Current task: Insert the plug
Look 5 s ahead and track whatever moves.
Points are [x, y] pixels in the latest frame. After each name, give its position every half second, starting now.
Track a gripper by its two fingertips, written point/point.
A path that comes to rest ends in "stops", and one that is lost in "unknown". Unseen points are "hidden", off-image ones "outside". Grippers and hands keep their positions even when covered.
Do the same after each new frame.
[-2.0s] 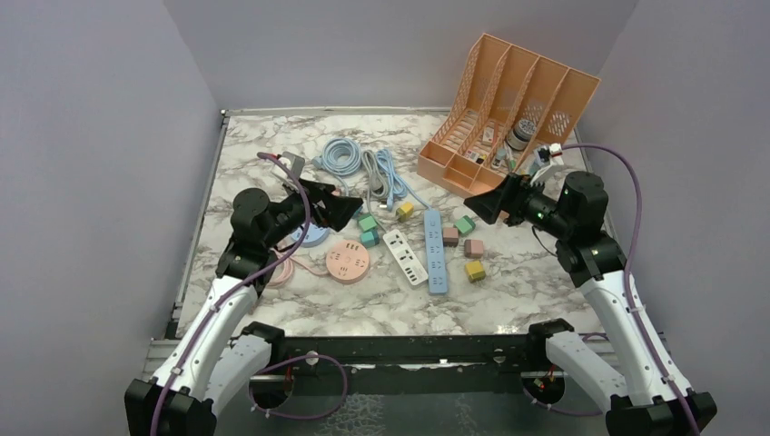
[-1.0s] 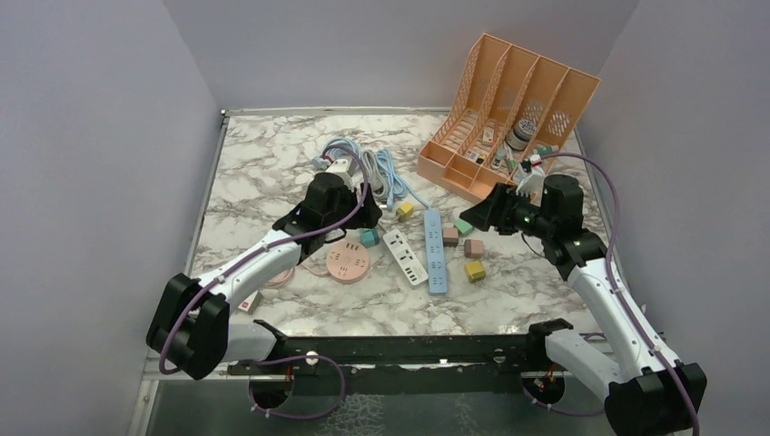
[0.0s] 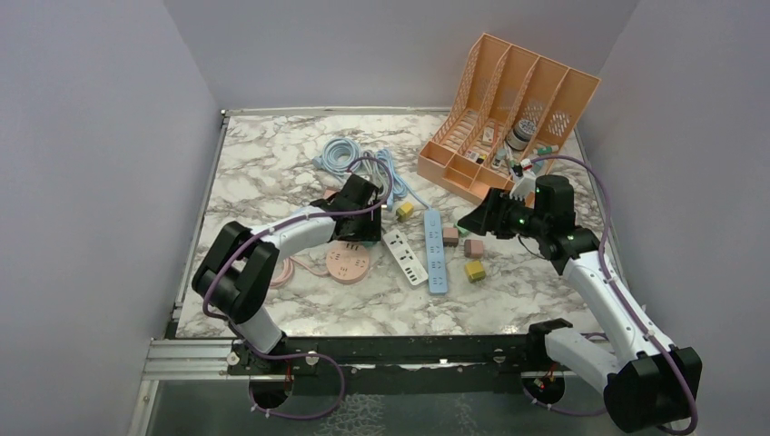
teal plug adapter: [369, 238] [368, 237] [392, 226] [410, 229] [407, 230] [413, 216] [418, 203] [417, 199] [405, 198] [367, 195] hidden
robot's left gripper: [358, 237]/[379, 237] [360, 229]/[377, 229] [387, 222]/[402, 222] [407, 224]/[418, 223] [407, 227]/[421, 224] [393, 200]/[412, 204] [405, 199]/[414, 195] [412, 200]/[415, 198] [406, 200]/[409, 199] [358, 193]/[367, 195] [310, 203]/[319, 205]
robot's right gripper: [460, 222]/[477, 224] [458, 224]/[473, 225] [433, 226]/[444, 218] [412, 244]/[416, 227] [411, 234]/[412, 227] [416, 219]/[417, 216] [420, 202]/[419, 203] [418, 200]/[416, 202] [421, 203]/[419, 206] [426, 209]/[429, 211] [425, 217]/[431, 220]

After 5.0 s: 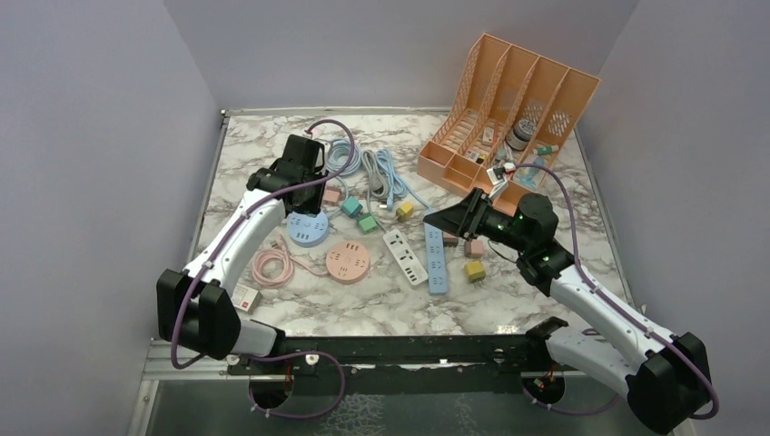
robot's left gripper: [306, 204]/[316, 206] [293, 211]/[302, 214] [292, 209]/[301, 213] [292, 211]/[300, 214] [292, 213]/[301, 217] [292, 217]/[300, 219] [292, 216]/[300, 217] [292, 217]/[300, 218] [288, 225]/[306, 225] [285, 216]/[303, 216] [288, 219]/[296, 220]

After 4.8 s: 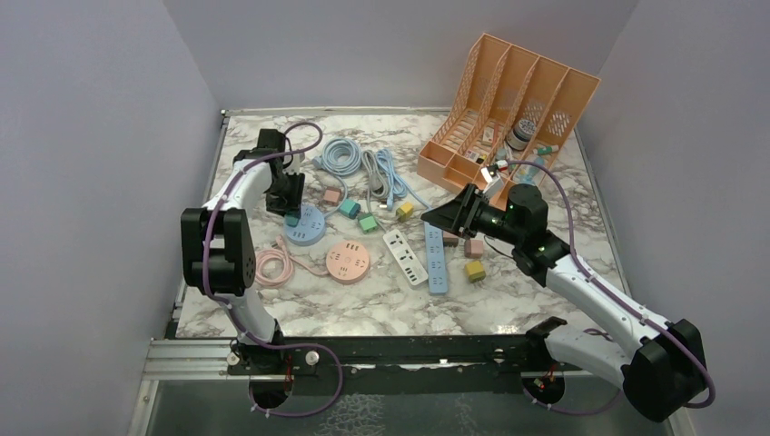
robot's left gripper: [287, 215]/[299, 216] [289, 221]/[297, 221] [289, 225]/[297, 226] [286, 217]/[306, 218] [287, 200]/[314, 198] [285, 212]/[310, 206] [284, 222]/[309, 214] [281, 222]/[306, 213] [280, 221]/[305, 213] [291, 219]/[314, 211] [331, 231]/[351, 226]
robot's right gripper: [423, 216]/[430, 221] [422, 217]/[430, 222] [422, 218]/[429, 223] [420, 217]/[432, 221] [369, 212]/[385, 210] [331, 201]/[348, 196] [322, 202]/[343, 195] [321, 202]/[340, 193] [325, 198]/[340, 193] [340, 194]/[356, 195] [371, 224]/[382, 233]

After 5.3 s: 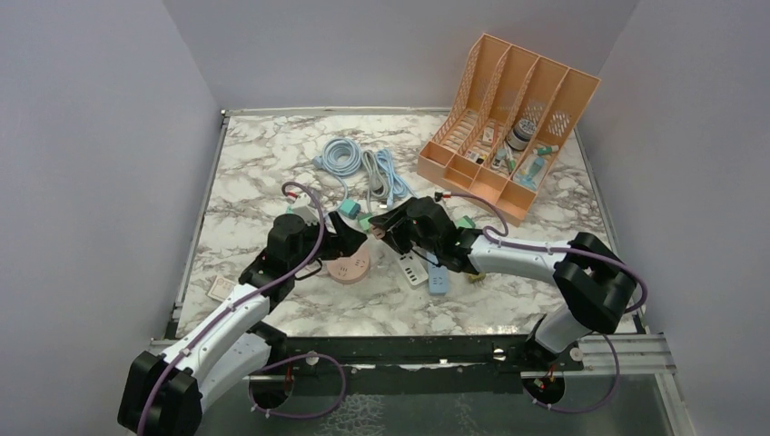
pink plug adapter: [377, 231] [377, 230] hidden hidden hidden [383, 222] [385, 225] [383, 224] [381, 213] hidden hidden
robot's left gripper: [346, 237]/[366, 235] [357, 229]/[377, 229] [361, 234]/[381, 232] [368, 225]/[380, 223] [371, 224]/[378, 223] [378, 228]/[385, 229] [380, 230]/[387, 231] [381, 228]/[388, 229] [375, 220]/[382, 222] [331, 202]/[340, 203] [315, 218]/[324, 219]
robot's right gripper: [371, 221]/[379, 234] [370, 221]/[375, 236] [368, 220]/[373, 236] [366, 216]/[371, 232] [369, 213]/[380, 235] [388, 209]/[398, 232] [386, 218]/[390, 233] [383, 218]/[385, 233] [395, 215]/[402, 240] [427, 218]/[439, 237] [434, 225]/[449, 242]

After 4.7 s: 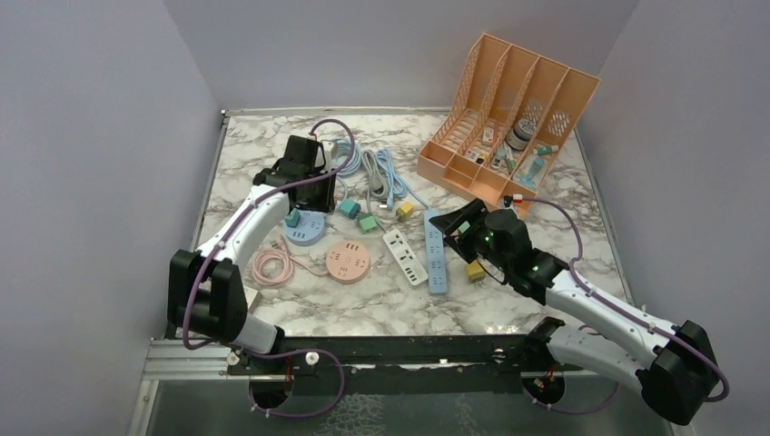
robot's left gripper: [325, 205]/[333, 207] [313, 219]/[321, 220] [309, 217]/[317, 219] [308, 219]/[316, 221] [307, 220]/[316, 221] [308, 221]/[316, 222] [309, 227]/[317, 228] [310, 225]/[318, 226] [311, 212]/[330, 214] [321, 215]/[341, 215] [303, 215]/[330, 214]
robot's right gripper: [432, 219]/[446, 237] [434, 225]/[449, 242] [431, 231]/[447, 248] [428, 236]/[443, 252] [428, 237]/[443, 254] [429, 240]/[444, 257] [428, 242]/[443, 259] [424, 237]/[440, 252] [428, 229]/[447, 242] [412, 218]/[435, 219] [364, 218]/[386, 215]

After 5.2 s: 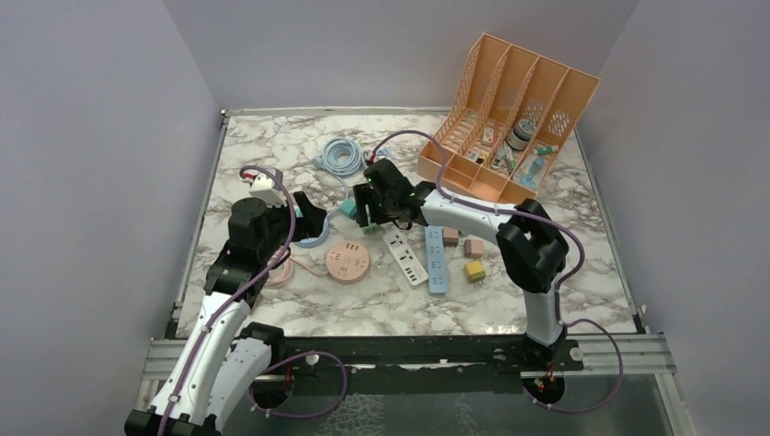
green plug adapter: [367, 224] [367, 224] [367, 224] hidden [374, 229] [373, 232] [376, 237] [377, 237] [379, 237] [369, 229] hidden
robot's left gripper: [298, 213]/[325, 211] [292, 212]/[320, 209] [292, 213]/[320, 210] [285, 213]/[320, 209] [320, 212]/[348, 215] [349, 227]/[370, 231] [361, 236]/[380, 238] [369, 237]/[382, 237] [371, 235]/[379, 235] [361, 230]/[370, 233] [337, 239]/[345, 243]
robot's right gripper: [359, 220]/[382, 214] [362, 225]/[381, 218] [361, 222]/[376, 216] [368, 218]/[382, 216] [371, 225]/[381, 234] [369, 223]/[374, 236] [372, 228]/[376, 242] [373, 231]/[377, 245] [372, 226]/[380, 247] [385, 216]/[398, 235] [418, 237]/[434, 253]

